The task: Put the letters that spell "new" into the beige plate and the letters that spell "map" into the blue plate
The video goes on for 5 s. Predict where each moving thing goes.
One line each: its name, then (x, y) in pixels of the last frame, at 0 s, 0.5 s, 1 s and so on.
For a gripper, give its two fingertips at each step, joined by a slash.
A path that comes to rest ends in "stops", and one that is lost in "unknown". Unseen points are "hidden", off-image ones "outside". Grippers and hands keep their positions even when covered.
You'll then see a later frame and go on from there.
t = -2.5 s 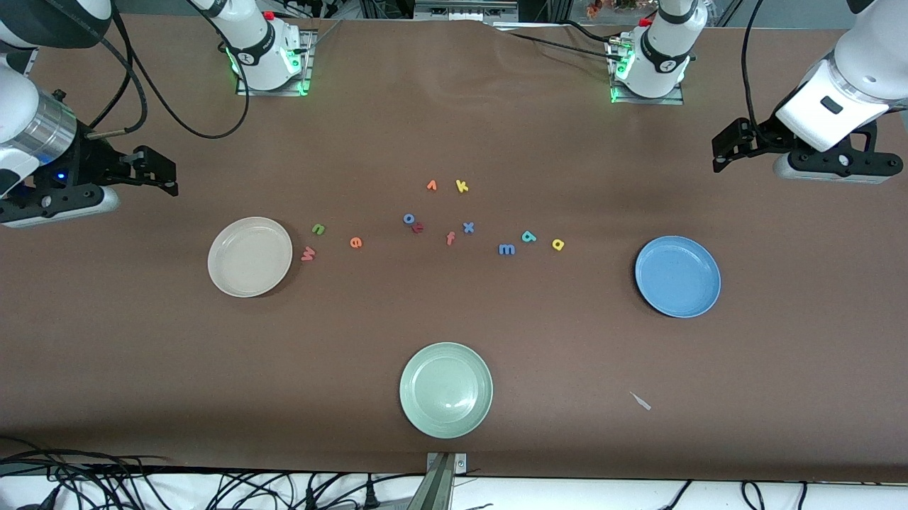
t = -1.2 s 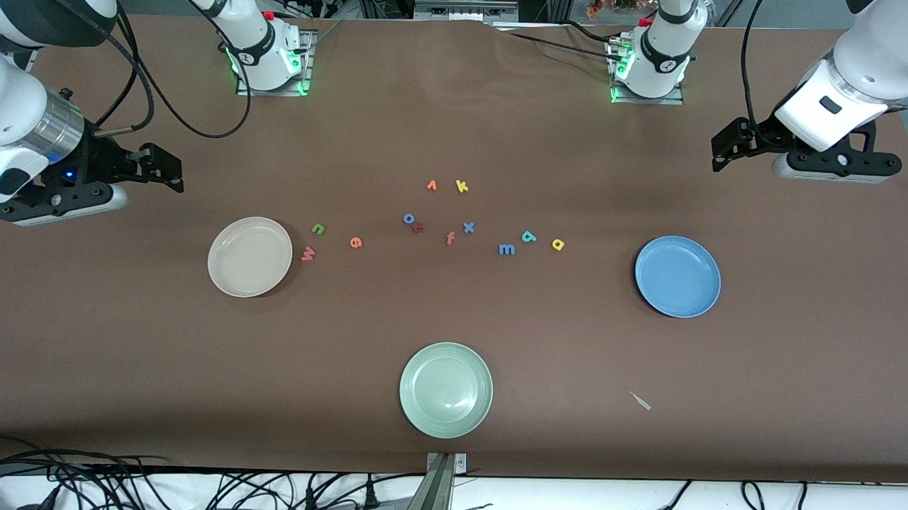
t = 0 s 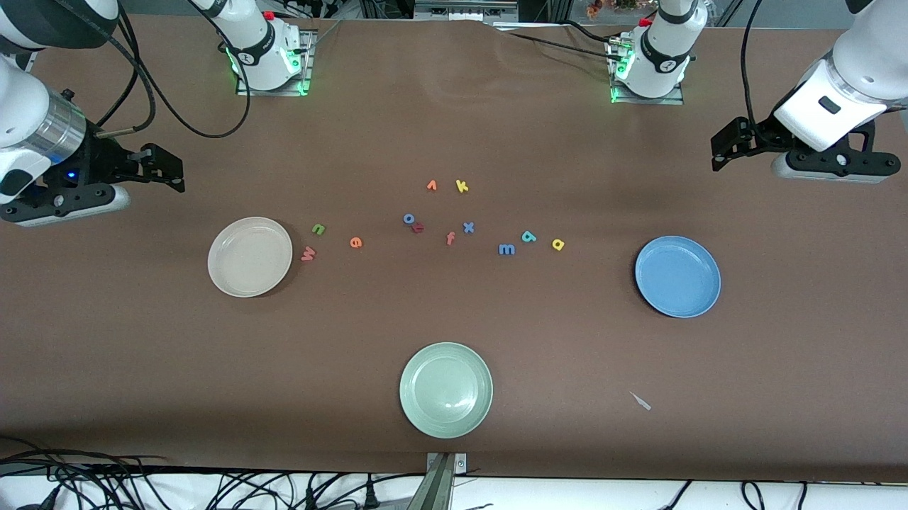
robot's left gripper: (716, 166)/(772, 170) (716, 166)/(772, 170) (716, 166)/(772, 170) (716, 166)/(772, 170) (716, 166)/(772, 170) (716, 166)/(772, 170) (716, 166)/(772, 170) (716, 166)/(772, 170) (711, 166)/(767, 170) (680, 180)/(732, 187) (585, 224)/(628, 237)
robot's right gripper: (124, 199)/(181, 188) (125, 199)/(181, 188) (126, 199)/(182, 188) (127, 199)/(183, 188) (127, 199)/(183, 188) (129, 199)/(184, 188) (128, 198)/(183, 187) (129, 198)/(184, 186) (149, 201)/(203, 190) (199, 211)/(248, 202) (259, 220)/(303, 213)

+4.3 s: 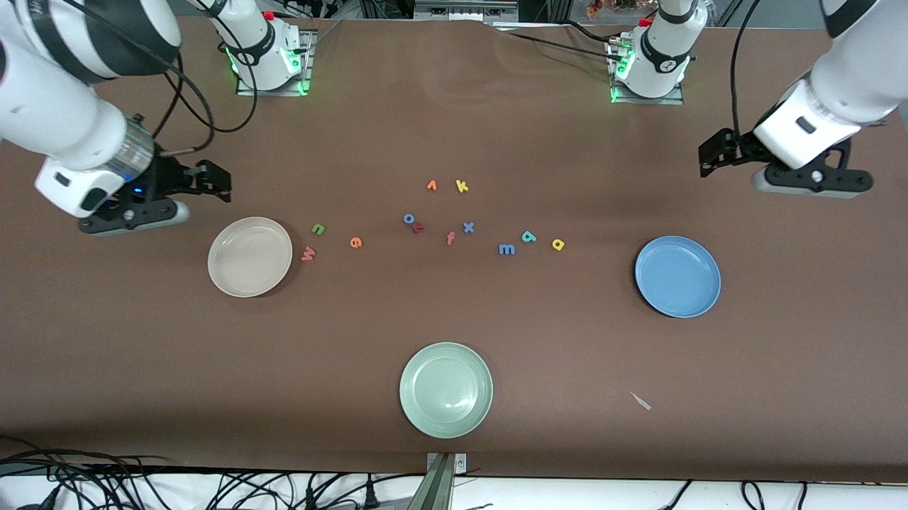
green letter n: (318, 228) (318, 228) (318, 228) (318, 228) (318, 228) (318, 228) (318, 228) (318, 228) (318, 228) (318, 228) (301, 235)
robot's left gripper: (704, 172)/(758, 176) (615, 209)/(661, 220) (540, 228)/(579, 245) (510, 221)/(535, 252) (498, 240)/(508, 274) (496, 234)/(501, 268) (504, 230)/(507, 263) (505, 235)/(507, 259) (504, 245)/(504, 254) (529, 238)/(530, 248) (627, 257)/(633, 267)
robot's right gripper: (174, 207)/(225, 198) (243, 218)/(288, 211) (273, 214)/(314, 210) (285, 212)/(321, 215) (296, 221)/(329, 228) (300, 225)/(331, 231) (307, 226)/(332, 231) (314, 227)/(330, 230) (317, 228)/(327, 230) (317, 229)/(326, 231) (297, 231)/(307, 232)

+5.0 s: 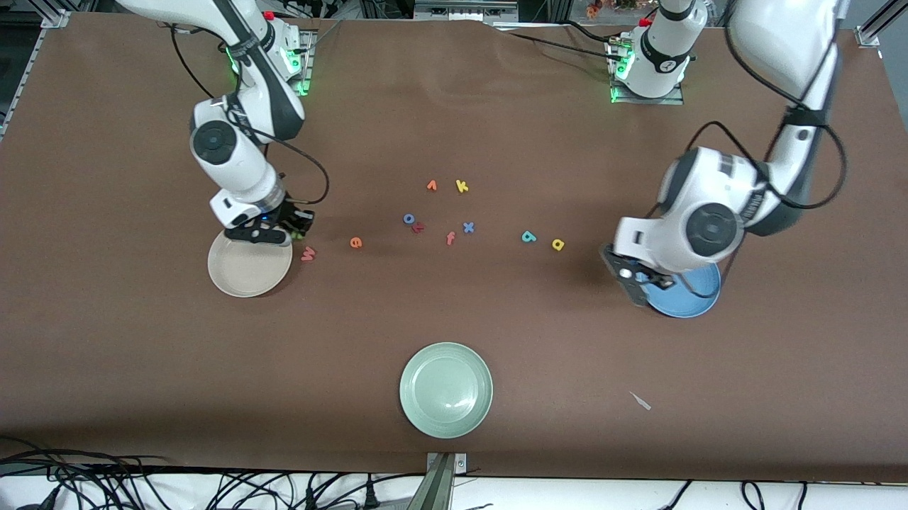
green letter n: (299, 235) (279, 241) (260, 246) hidden hidden hidden hidden hidden hidden hidden hidden
robot's left gripper: (634, 258)/(641, 268) (684, 261)/(691, 269) (680, 263)/(693, 276) (658, 252)/(688, 277) (595, 241)/(632, 256) (546, 240)/(582, 243) (542, 243)/(576, 243) (545, 247)/(571, 246) (543, 244)/(567, 244) (546, 243)/(557, 243) (575, 243)/(588, 244)
robot's right gripper: (291, 232)/(301, 233) (234, 242)/(246, 241) (244, 239)/(274, 237) (287, 243)/(316, 242) (296, 251)/(321, 251) (299, 254)/(322, 253) (301, 255)/(323, 255) (306, 256)/(317, 256) (304, 255)/(314, 255) (267, 260)/(278, 259) (255, 254)/(282, 251)

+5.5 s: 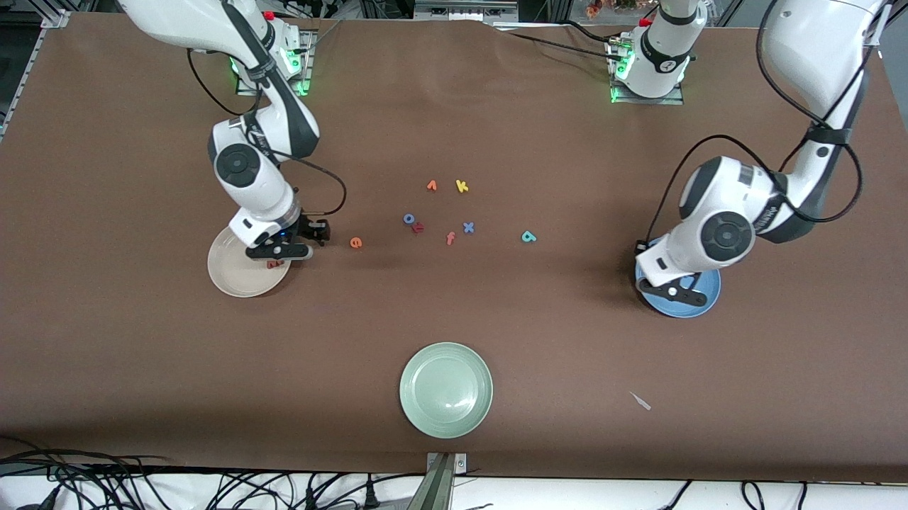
orange letter e: (356, 242) (356, 242) hidden hidden hidden hidden hidden hidden hidden hidden (233, 246)
robot's left gripper: (649, 257)/(662, 260) (658, 267)/(670, 270) (629, 263)/(662, 273) (565, 247)/(603, 248) (511, 236)/(544, 222) (507, 244)/(538, 230) (516, 240)/(538, 231) (524, 238)/(533, 233) (568, 245)/(579, 243) (630, 260)/(642, 260) (682, 261)/(693, 263)
robot's right gripper: (293, 243)/(321, 243) (340, 228)/(368, 229) (339, 240)/(365, 241) (344, 239)/(370, 240) (345, 241)/(370, 241) (349, 243)/(365, 243) (352, 244)/(363, 243) (320, 248)/(331, 248) (221, 248)/(234, 245) (216, 239)/(229, 236) (211, 240)/(234, 235)

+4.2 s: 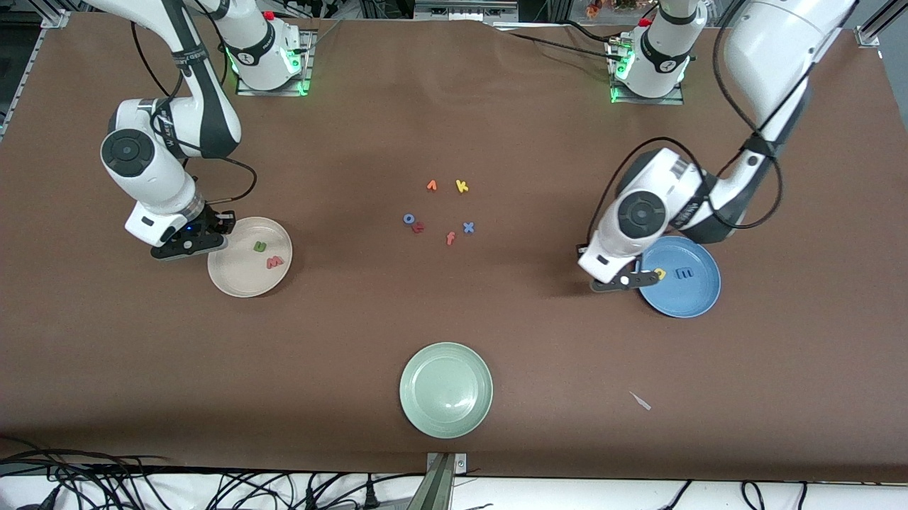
robot's left gripper: (594, 253)/(606, 252) (658, 263)/(670, 264) (675, 259)/(686, 261) (660, 256)/(681, 260) (662, 267)/(702, 277) (720, 284)/(769, 298) (758, 259)/(816, 272) (750, 207)/(809, 215) (737, 185)/(794, 194) stops
robot's right gripper: (209, 243)/(222, 240) (214, 239)/(231, 236) (215, 242)/(239, 237) (227, 247)/(255, 240) (200, 227)/(236, 218) (175, 202)/(220, 191) (155, 190)/(212, 177) (170, 192)/(226, 177) (145, 186)/(203, 171) (135, 185)/(194, 171) (133, 185)/(192, 171)

